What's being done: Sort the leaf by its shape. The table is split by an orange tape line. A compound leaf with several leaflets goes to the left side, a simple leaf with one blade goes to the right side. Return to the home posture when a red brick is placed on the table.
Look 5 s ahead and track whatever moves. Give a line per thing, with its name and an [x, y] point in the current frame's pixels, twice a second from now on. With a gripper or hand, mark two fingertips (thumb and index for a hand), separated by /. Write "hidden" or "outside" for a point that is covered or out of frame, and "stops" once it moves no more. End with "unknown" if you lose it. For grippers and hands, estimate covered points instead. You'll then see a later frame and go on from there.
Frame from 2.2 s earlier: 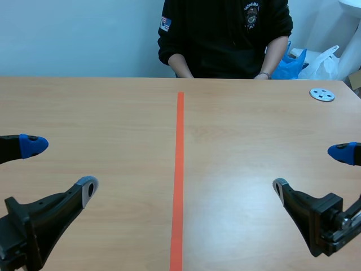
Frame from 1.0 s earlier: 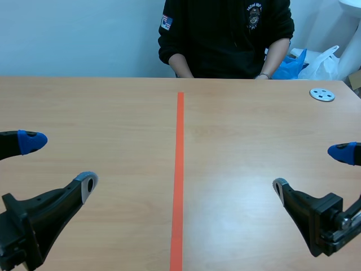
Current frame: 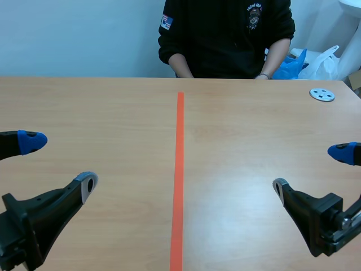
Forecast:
large white card with grey lobed leaf: hidden [209, 31] [199, 78] [188, 128] [179, 171] [179, 171] [179, 171] [177, 172] [174, 172] [180, 164] [194, 148]
hand on the left: outside [206, 37]/[216, 50] [211, 64]/[200, 78] [217, 94]/[183, 108] [221, 119]/[169, 134] outside outside outside outside outside outside
robot's right gripper: [279, 186]/[329, 156] [279, 182]/[329, 152] [279, 184]/[329, 154] [276, 169]/[326, 139] [247, 171]/[292, 137] [217, 187]/[253, 152] [191, 182]/[222, 148] [158, 201]/[185, 169] [168, 192]/[177, 181] [172, 185]/[175, 182] [175, 179]/[177, 177]

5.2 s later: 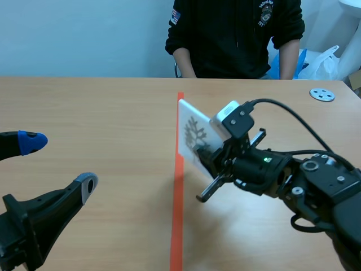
large white card with grey lobed leaf: [201, 140] [277, 110] [327, 95] [331, 112] [316, 119] [314, 125] stops
robot's right gripper: [197, 150]/[199, 149] [274, 108]/[277, 107] [316, 103]/[318, 103] [323, 119]/[326, 119] [311, 125]/[314, 125] [307, 128]/[318, 127] [303, 115]/[340, 116] [306, 96]/[353, 93] [280, 133]/[331, 119] [267, 148]/[318, 134] [267, 147]/[318, 133]

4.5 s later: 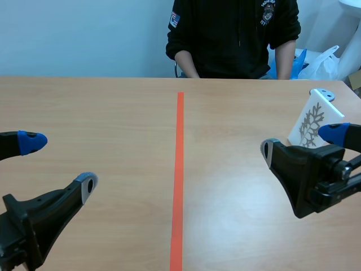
small white card with green oak leaf: hidden [177, 57] [179, 165] [181, 181] [181, 181] [181, 181] [181, 181] [181, 181] [181, 181] [180, 182] [177, 182]
hand on the left: outside [184, 46]/[182, 64] [193, 156]/[174, 156] [191, 171]/[175, 175] [222, 147]/[197, 142] outside outside outside outside [197, 78]/[189, 85] [196, 78]/[189, 85]
robot's right gripper: [267, 148]/[318, 134] [267, 147]/[318, 133] [267, 147]/[318, 133] [267, 147]/[318, 133] [266, 148]/[318, 134] [266, 153]/[317, 138] [245, 180]/[289, 152] [213, 196]/[245, 164] [178, 204]/[203, 171] [172, 203]/[188, 178] [177, 194]/[182, 186]

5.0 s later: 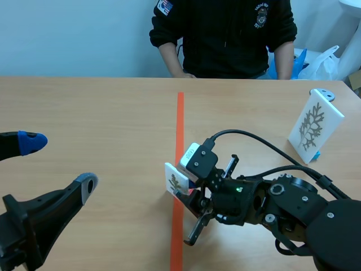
small white card with green oak leaf: [177, 182] [177, 181] [201, 129] [243, 136] [285, 142] [320, 151] [319, 158] [320, 165] [320, 167] [320, 167] hidden
hand on the left: [196, 78]/[189, 85] [196, 78]/[189, 85] [197, 78]/[190, 85] [197, 78]/[190, 85] [197, 78]/[190, 85] [197, 78]/[190, 85] [198, 78]/[190, 85] [198, 78]/[191, 85] [199, 79]/[192, 86] [204, 80]/[197, 88] outside
hand on the right: outside outside outside outside outside outside outside [293, 82]/[300, 86] outside [307, 83]/[316, 86] [280, 81]/[286, 85]
robot's right gripper: [177, 194]/[182, 186] [181, 185]/[183, 183] [203, 138]/[205, 137] [283, 122]/[286, 121] [314, 151]/[317, 151] [319, 156]/[321, 156] [316, 157]/[329, 158] [305, 152]/[339, 152] [319, 115]/outside [303, 121]/[358, 103] [279, 130]/[332, 110]

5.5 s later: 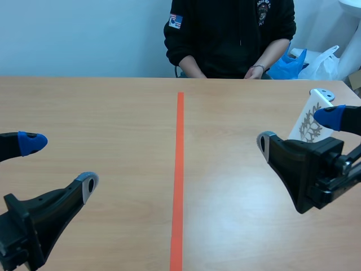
small white card with olive leaf sprig: hidden hidden [177, 162] [177, 165] [177, 167] [177, 167] [177, 167] [176, 167] [174, 167] [173, 165] [190, 159]
hand on the left: outside outside [188, 157]/[168, 156] [199, 111]/[176, 111] [200, 82]/[184, 85] [195, 76]/[188, 83] stops
robot's right gripper: [263, 142]/[314, 120] [265, 140]/[317, 119] [265, 139]/[317, 118] [265, 139]/[317, 118] [265, 144]/[318, 120] [243, 166]/[286, 147] [204, 170]/[239, 146] [160, 184]/[193, 157] [165, 177]/[183, 163] [172, 170]/[175, 168] [183, 150]/[185, 148]

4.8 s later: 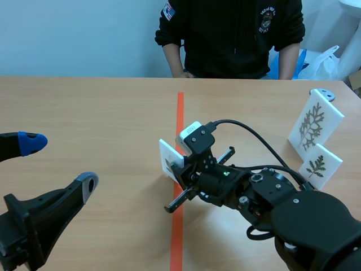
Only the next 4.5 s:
small white card with olive leaf sprig: [172, 161] [217, 154] [261, 147] [290, 148] [292, 158] [289, 160] stops
white card with yellow brick base: hidden hidden hidden hidden hidden hidden hidden [296, 76] hidden [223, 37]
hand on the left: [194, 77]/[188, 84] [195, 78]/[189, 84] [196, 78]/[189, 85] [198, 77]/[192, 83] [200, 75]/[196, 80] [200, 74]/[195, 80] [200, 76]/[195, 81] [216, 78]/[209, 84] [227, 79]/[219, 85] [215, 44]/[221, 59]
hand on the right: outside outside outside [277, 77]/[281, 77] outside outside [292, 81]/[299, 78] [290, 71]/[304, 76] [245, 76]/[253, 81] [263, 81]/[266, 87]
robot's right gripper: [172, 166]/[174, 164] [217, 127]/[220, 126] [284, 135]/[287, 135] [291, 155]/[294, 155] [285, 158]/[300, 159] [283, 126]/[318, 124] [277, 90]/[329, 83] [275, 141]/[325, 120] [272, 149]/[321, 127] [272, 149]/[321, 127]

